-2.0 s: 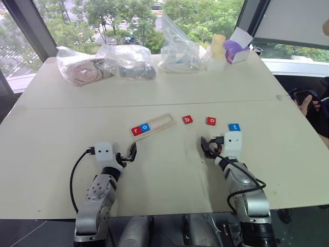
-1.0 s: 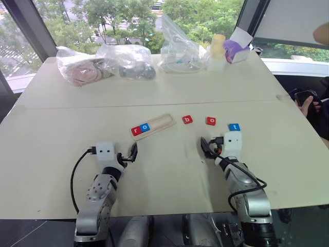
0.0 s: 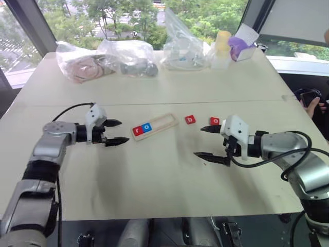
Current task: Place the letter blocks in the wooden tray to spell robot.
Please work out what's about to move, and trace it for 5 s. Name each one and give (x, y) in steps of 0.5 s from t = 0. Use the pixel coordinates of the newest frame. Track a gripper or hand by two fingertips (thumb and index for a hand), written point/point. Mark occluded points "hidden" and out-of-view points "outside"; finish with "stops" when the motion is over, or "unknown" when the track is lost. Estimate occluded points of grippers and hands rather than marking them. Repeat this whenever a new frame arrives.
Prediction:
wooden tray: (155, 127) (154, 126) (155, 125) (156, 126) (161, 136) (169, 164) (169, 165) (164, 164) (160, 164) (161, 164) (164, 164)
red letter r block: (138, 131) (137, 129) (139, 129) (140, 129) (144, 137) (150, 162) (150, 164) (145, 164) (141, 163) (142, 163) (145, 162)
blue letter o block: (147, 128) (145, 126) (148, 126) (150, 126) (155, 134) (162, 162) (162, 163) (158, 163) (154, 163) (155, 162) (157, 162)
red letter b block: (190, 119) (189, 118) (191, 118) (190, 119) (190, 119) (190, 119) (190, 119) (184, 118) (180, 118) (176, 119) (197, 136)
red letter o block: (214, 121) (213, 120) (215, 120) (214, 121) (213, 121) (213, 121) hidden hidden (204, 118) (205, 119) (209, 119)
blue letter t block: hidden hidden hidden hidden hidden hidden (237, 127) (230, 125) (226, 123) (227, 124) (231, 126)
left gripper: (122, 123)/(130, 139) (135, 122)/(140, 138) (137, 123)/(143, 139) (138, 124)/(144, 139) (142, 131)/(146, 147) (150, 154)/(149, 175) (150, 156)/(149, 180) (143, 154)/(143, 178) (121, 156)/(125, 178) (123, 147)/(128, 171) (130, 143)/(135, 167)
right gripper: (200, 129)/(193, 153) (202, 131)/(193, 154) (201, 131)/(191, 154) (200, 131)/(190, 154) (201, 130)/(191, 152) (203, 125)/(192, 148) (200, 117)/(187, 136) (194, 109)/(180, 122) (184, 110)/(172, 122) (179, 114)/(171, 123) (199, 131)/(191, 137)
human hand on the left: (319, 98)/(301, 100) (317, 96)/(299, 99) (319, 98)/(301, 100) (319, 100)/(301, 102) (316, 101)/(302, 107) (313, 101)/(302, 108) (303, 103)/(299, 105) outside outside outside outside
human hand on the right: outside outside outside outside (295, 86)/(289, 90) (310, 96)/(295, 98) (300, 93)/(297, 96) (295, 96)/(291, 94) (295, 90)/(292, 87) (283, 88)/(291, 98) (284, 89)/(297, 105)

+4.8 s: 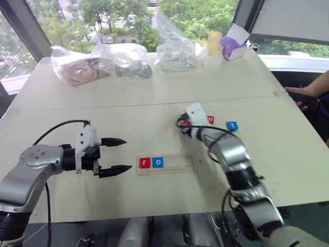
red letter b block: (186, 123) (213, 156) (213, 157) (213, 157) (214, 158) (197, 159) (179, 160) (169, 160) stops
left gripper: (127, 142)/(132, 166) (135, 144)/(139, 169) (136, 146)/(141, 172) (138, 148)/(142, 174) (139, 149)/(143, 176) (138, 151)/(142, 178) stops
right gripper: (187, 119)/(180, 127) (218, 149)/(207, 154) (215, 148)/(208, 159) (212, 148)/(210, 165) (210, 148)/(213, 165) (195, 150)/(196, 166) (179, 152)/(180, 166) (170, 153)/(170, 166) (170, 153)/(170, 165) (169, 152)/(169, 169) (168, 146)/(169, 171)

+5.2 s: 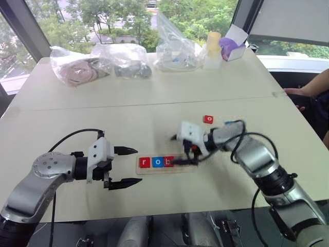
red letter o block: (209, 119) (207, 119) (207, 119) (208, 118) (213, 143) (213, 153) (214, 153) (212, 154) (200, 156) (188, 158) (182, 160)
left gripper: (138, 152)/(142, 179) (141, 151)/(145, 178) (141, 150)/(145, 177) (140, 150)/(146, 177) (141, 151)/(147, 178) (143, 150)/(148, 177) stops
right gripper: (170, 139)/(170, 162) (208, 105)/(192, 116) (212, 112)/(196, 120) (214, 115)/(203, 118) (219, 139)/(207, 142) (220, 142)/(203, 154) (216, 141)/(210, 161) (212, 143)/(211, 163) (200, 147)/(199, 164) (188, 152)/(188, 165) (183, 154)/(183, 166)

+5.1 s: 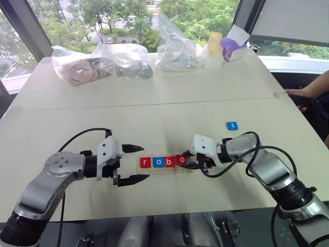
blue letter t block: (232, 126) (232, 126) (232, 126) (232, 126) (232, 126) (232, 126) (232, 126) (240, 144) (224, 163) (216, 161) (214, 162)
left gripper: (144, 149)/(150, 175) (145, 148)/(151, 175) (145, 148)/(151, 174) (145, 148)/(151, 174) (147, 148)/(152, 174) (152, 147)/(157, 173) (154, 145)/(159, 171) (160, 145)/(166, 172) (161, 146)/(166, 173) (159, 149)/(163, 175) (157, 149)/(162, 175)
right gripper: (182, 154)/(182, 166) (182, 153)/(182, 165) (181, 155)/(181, 168) (180, 151)/(181, 168) (193, 134)/(190, 155) (233, 112)/(217, 124) (244, 118)/(225, 127) (252, 139)/(234, 145) (234, 156)/(218, 165) (228, 150)/(213, 163) (225, 149)/(220, 170)

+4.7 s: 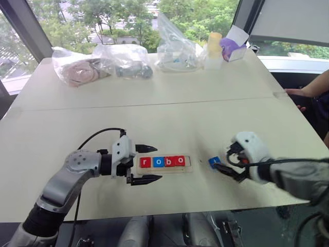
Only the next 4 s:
blue letter t block: (215, 162) (214, 163) (214, 162) (211, 161) (195, 159) (192, 161) (190, 161) (187, 161) (186, 161)
left gripper: (158, 150)/(162, 177) (156, 148)/(161, 174) (152, 148)/(158, 174) (149, 148)/(155, 174) stops
right gripper: (228, 148)/(213, 164) (223, 150)/(225, 174) (217, 153)/(219, 171) (210, 155)/(211, 168) (194, 153)/(196, 165) (191, 155)/(192, 167) (188, 153)/(190, 169) (186, 151)/(187, 171) (186, 147)/(188, 169)

